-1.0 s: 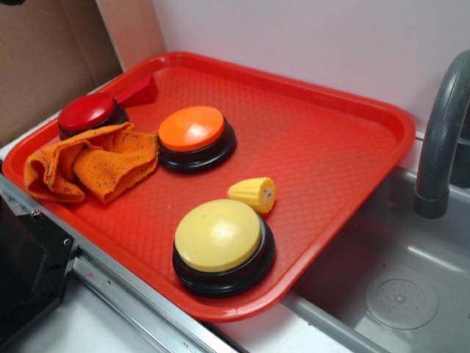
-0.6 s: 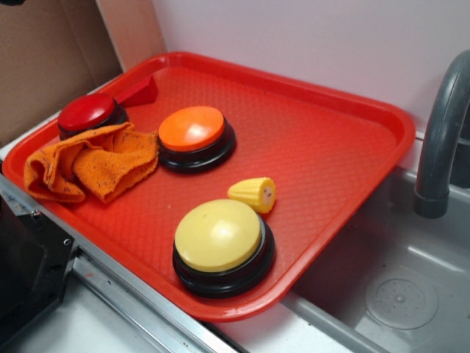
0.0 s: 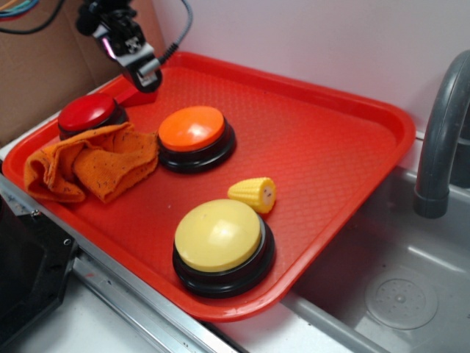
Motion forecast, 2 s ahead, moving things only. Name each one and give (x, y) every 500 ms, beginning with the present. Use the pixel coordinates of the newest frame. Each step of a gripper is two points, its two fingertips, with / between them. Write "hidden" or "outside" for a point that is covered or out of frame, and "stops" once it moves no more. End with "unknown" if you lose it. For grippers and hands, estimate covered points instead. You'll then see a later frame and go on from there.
robot gripper: (150, 89)/(123, 68) (191, 130)/(161, 107) (228, 132)/(196, 109) (192, 114)/(162, 90) (171, 86)/(139, 62)

